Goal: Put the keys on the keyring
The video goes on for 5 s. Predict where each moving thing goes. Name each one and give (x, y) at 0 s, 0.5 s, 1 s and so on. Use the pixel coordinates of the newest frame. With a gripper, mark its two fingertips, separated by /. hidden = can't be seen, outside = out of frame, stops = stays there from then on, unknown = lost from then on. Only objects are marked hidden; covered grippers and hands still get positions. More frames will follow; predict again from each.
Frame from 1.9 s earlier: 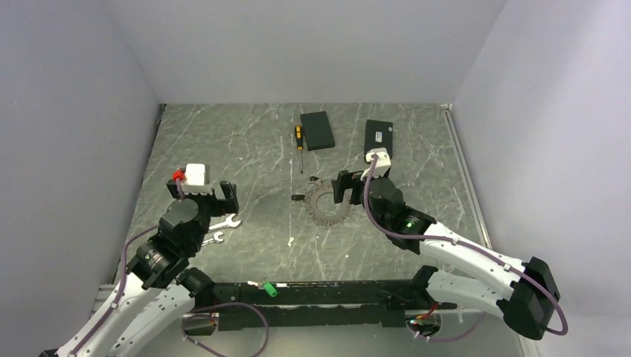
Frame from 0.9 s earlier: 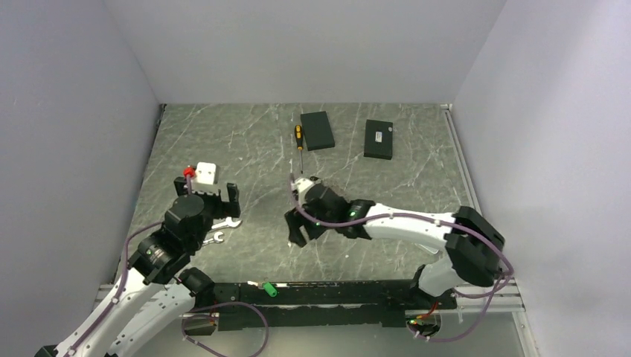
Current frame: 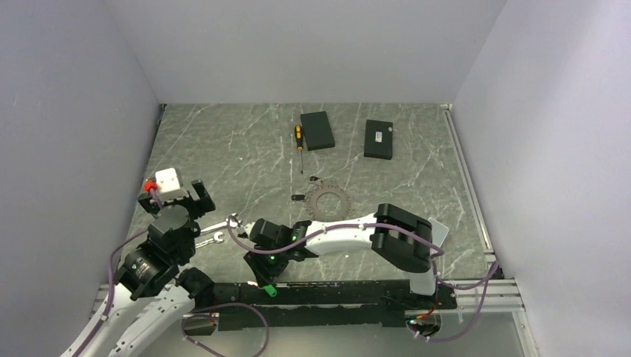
key with green tag: (265, 288) (263, 292) hidden (308, 232) (307, 240) (305, 239) (305, 235) stops
robot's left gripper: (168, 192)/(201, 184) (168, 192)/(201, 184) (178, 189)/(212, 187) (267, 204)/(277, 227) (300, 216)/(299, 230) (304, 220)/(302, 233) (306, 226)/(305, 230) (305, 225)/(305, 225) stops
robot's right gripper: (259, 285)/(267, 277) (264, 282)/(265, 282) (284, 245)/(284, 245) (312, 229)/(312, 229) (307, 236)/(307, 236) (308, 233)/(308, 233) (306, 230)/(306, 230) (305, 239)/(307, 222) (309, 228)/(310, 219) (307, 228)/(307, 224) (307, 227)/(307, 224)

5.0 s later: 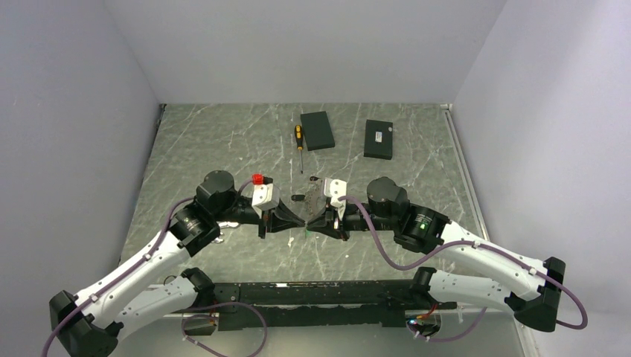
key with green tag: (307, 232) (330, 216) (353, 199) (373, 193) (383, 194) stops
robot's left gripper: (304, 224)/(304, 224) (305, 224)/(305, 224) (307, 209)/(309, 229) (329, 198)/(330, 212) (344, 197)/(339, 207) (348, 208)/(342, 215) (350, 209)/(345, 216) (351, 210)/(346, 216) (353, 211)/(346, 219) (354, 209)/(348, 217) (358, 213)/(351, 220)
robot's right gripper: (307, 227)/(307, 224) (307, 225)/(307, 225) (334, 206)/(334, 206) (379, 188)/(379, 188) (392, 187)/(392, 187) stops

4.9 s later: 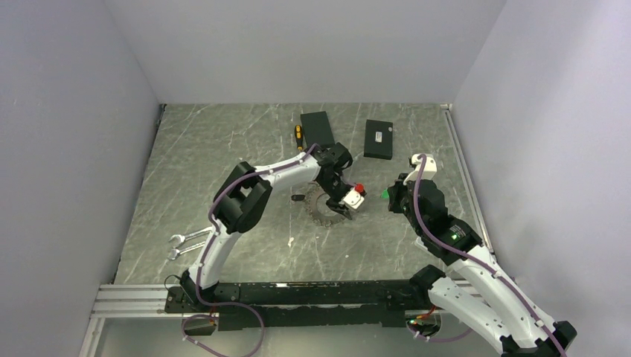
robot's left gripper: (358, 212)/(351, 220) (356, 214)/(350, 221) (355, 215)/(350, 221) (353, 212)/(348, 217) (351, 210)/(346, 217) (351, 204)/(345, 212) (348, 202)/(344, 207) (348, 202)/(345, 206) (348, 202)/(344, 207) (349, 202)/(345, 208) (352, 199)/(348, 205)

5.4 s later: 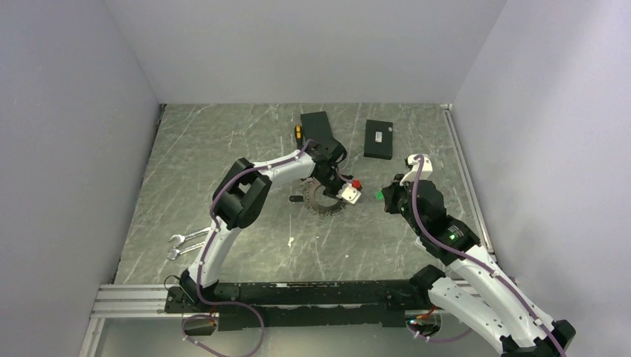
key with green tag: (379, 196) (378, 196) (378, 196) (378, 196) (378, 196) (378, 196) (375, 196) (364, 197) (357, 196) (368, 193) (369, 193)
robot's left gripper: (352, 199)/(348, 204) (351, 197)/(348, 201) (349, 195)/(347, 198) (346, 191)/(344, 195) (345, 191)/(344, 194) (345, 193)/(345, 193) (346, 191)/(346, 191) (336, 181)/(336, 181) (319, 203)/(318, 204) (330, 189)/(329, 195) (346, 190)/(345, 194)
robot's right gripper: (385, 189)/(385, 189) (384, 189)/(384, 189) (383, 189)/(383, 189) (383, 189)/(383, 189) (383, 189)/(383, 189) (383, 189)/(383, 189) (383, 189)/(383, 189) (369, 187)/(369, 187) (361, 188)/(362, 188) (374, 186)/(374, 186) (374, 186)/(374, 186)

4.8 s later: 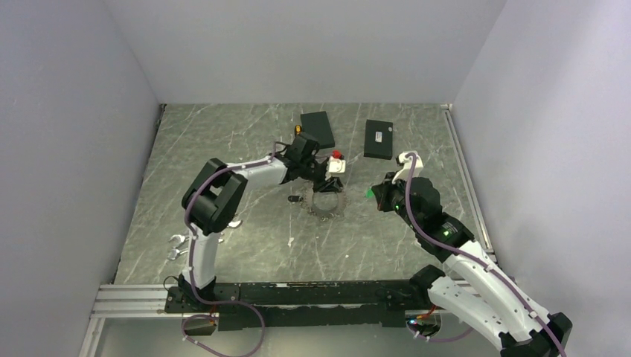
key with green tag: (370, 193) (369, 193) (369, 193) (368, 193) (365, 193) (347, 201) (332, 208) (323, 205) (324, 216) (324, 224) (322, 228)
large metal keyring with black tags: (323, 199) (323, 199) (324, 200) (324, 201) (322, 202) (318, 220) (309, 230) (309, 226) (311, 230) (311, 235) (311, 238)
robot's left gripper: (342, 187)/(342, 192) (347, 197)/(346, 201) (347, 203)/(346, 207) (347, 206)/(347, 206) (343, 208)/(343, 208) (329, 209)/(329, 209) (316, 219)/(316, 219) (312, 213)/(312, 213) (314, 215)/(314, 215) (315, 219)/(315, 219) (315, 223)/(315, 223)
robot's right gripper: (374, 187)/(374, 187) (374, 186)/(374, 186) (374, 186)/(374, 186) (374, 187)/(374, 187) (370, 187)/(370, 187) (353, 188)/(353, 188) (332, 202)/(332, 202) (322, 198)/(322, 197) (322, 216)/(322, 216) (323, 219)/(323, 219) (321, 222)/(321, 222)

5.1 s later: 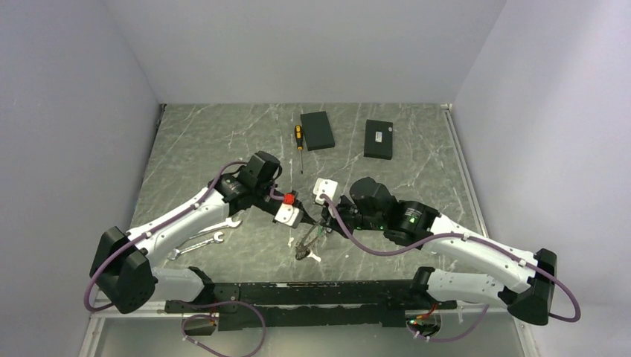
robot's left gripper: (315, 224)/(315, 224) (315, 224)/(315, 224) (316, 225)/(316, 225) (315, 228)/(315, 228) (315, 229)/(315, 229) (316, 224)/(316, 224) (317, 216)/(317, 216) stops
robot's right gripper: (321, 222)/(321, 222) (326, 215)/(326, 215) (322, 222)/(322, 222) (320, 229)/(320, 229) (321, 230)/(321, 230) (322, 229)/(322, 229) (322, 221)/(322, 221) (320, 218)/(321, 217) (325, 231)/(332, 217) (326, 223)/(334, 210) (321, 215)/(327, 205)

